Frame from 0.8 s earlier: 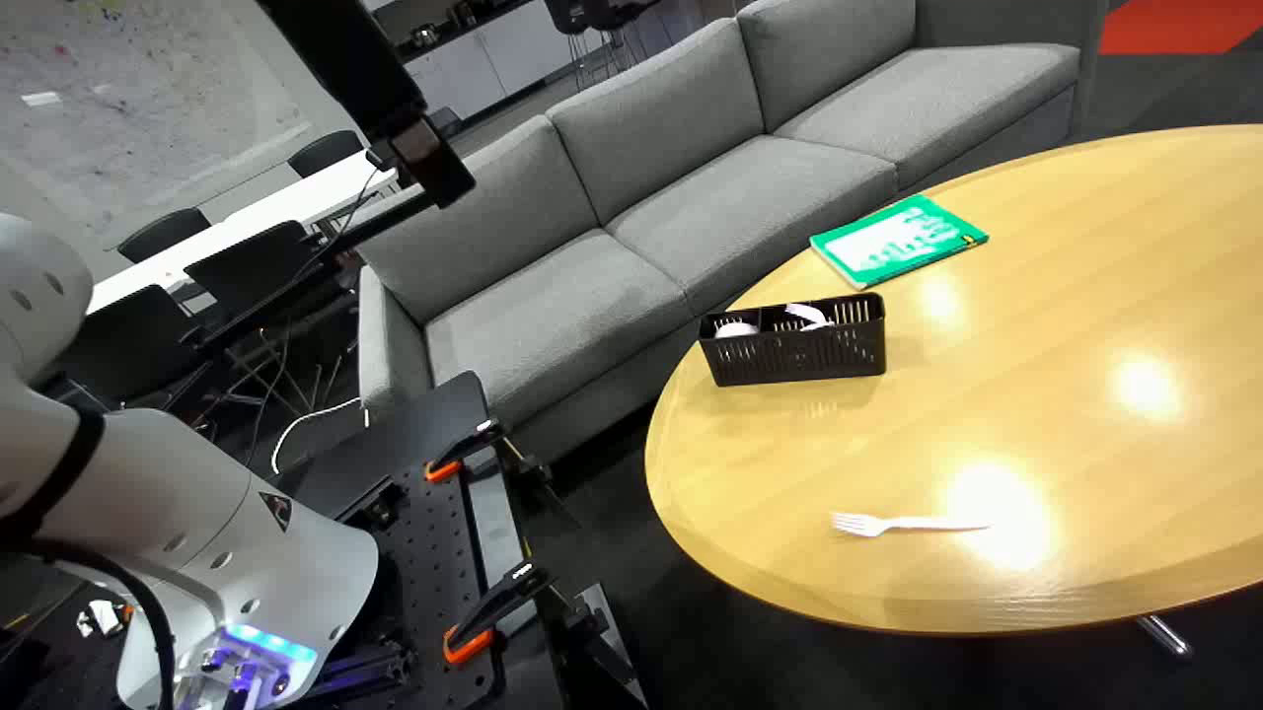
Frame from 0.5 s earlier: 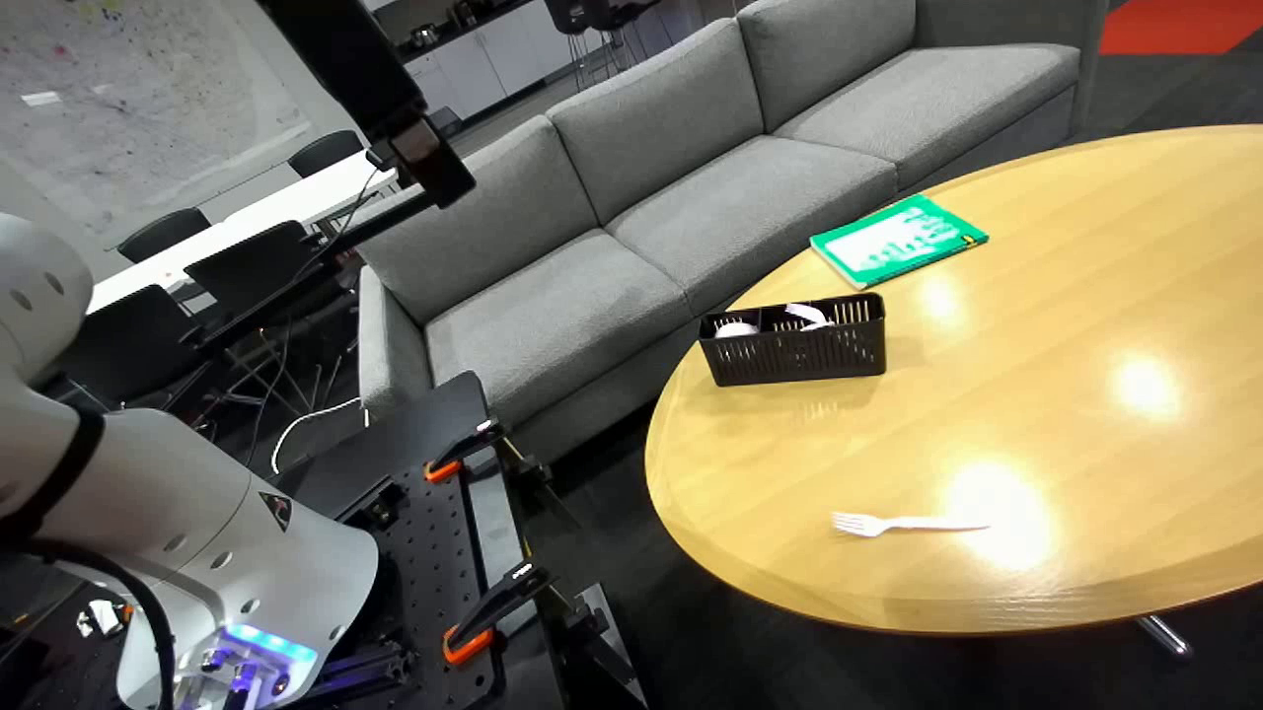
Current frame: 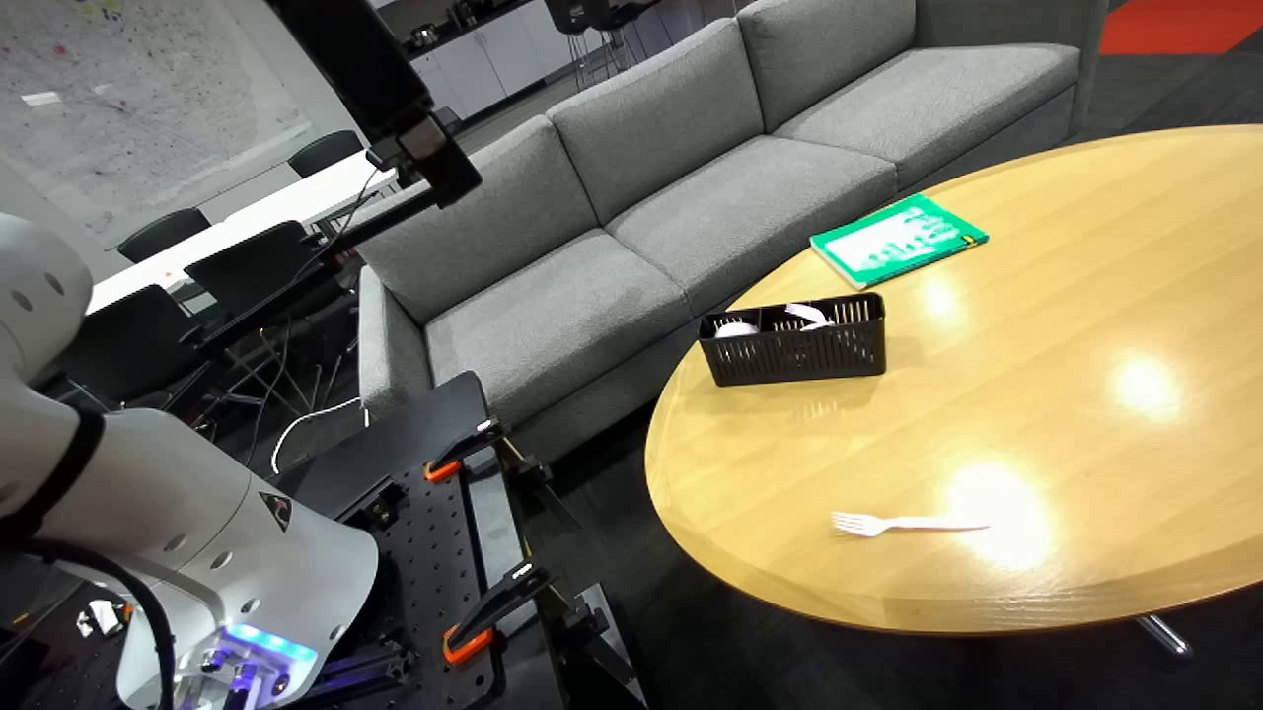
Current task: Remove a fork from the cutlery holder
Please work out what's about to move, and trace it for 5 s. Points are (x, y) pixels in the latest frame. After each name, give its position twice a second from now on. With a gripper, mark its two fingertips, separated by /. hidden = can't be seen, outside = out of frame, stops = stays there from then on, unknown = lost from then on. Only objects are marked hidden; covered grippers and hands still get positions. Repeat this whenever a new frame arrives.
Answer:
gripper: (472, 185)/(444, 155) (632, 161)/(583, 133) (732, 216)/(687, 177) (808, 289)/(765, 244) (818, 296)/(775, 252) (799, 329)/(762, 281) (819, 350)/(785, 301) (835, 356)/(804, 310) (830, 343)/(818, 326) (821, 322)/(820, 320) (820, 309)/(818, 307)

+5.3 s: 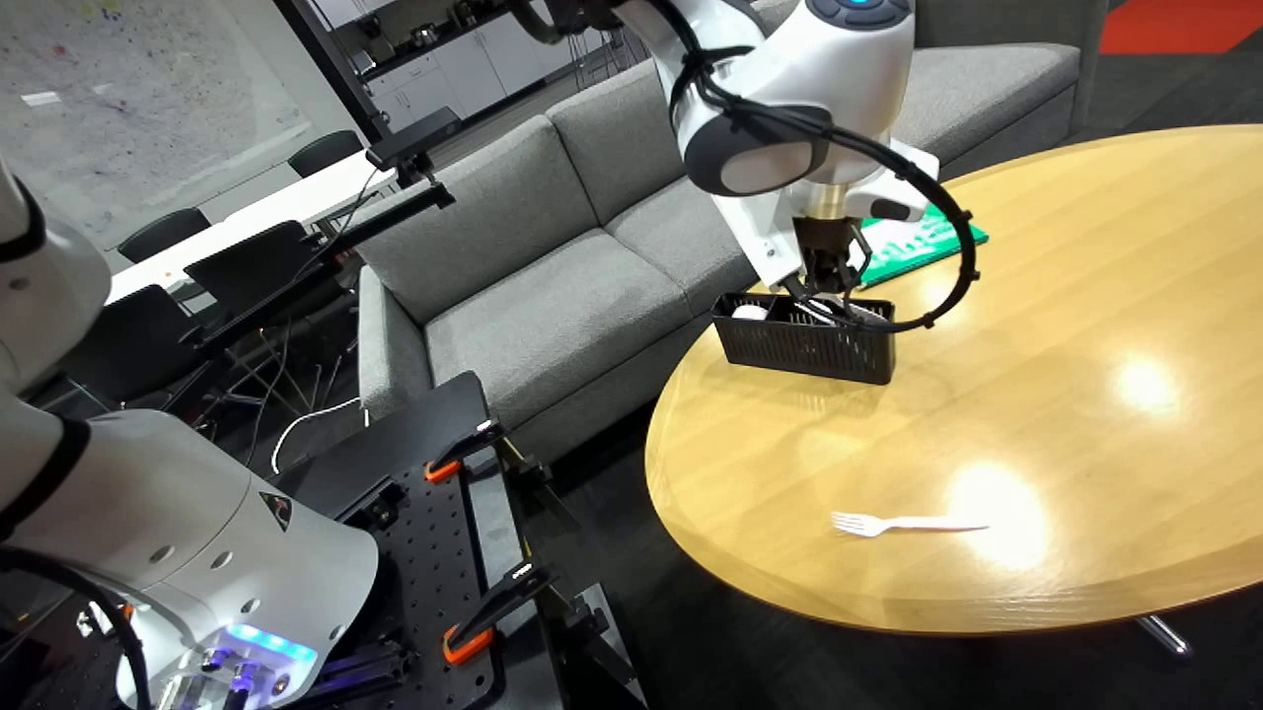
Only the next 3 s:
white plastic fork: (853, 310) (863, 291) (928, 361) (940, 414) (952, 468) (957, 489) (957, 489)
gripper: (817, 292)/(815, 290) (809, 266)/(807, 264) (867, 333)/(866, 331) (883, 420)/(882, 418) (898, 457)/(896, 454) (925, 460)/(902, 433) (925, 399)/(884, 359)

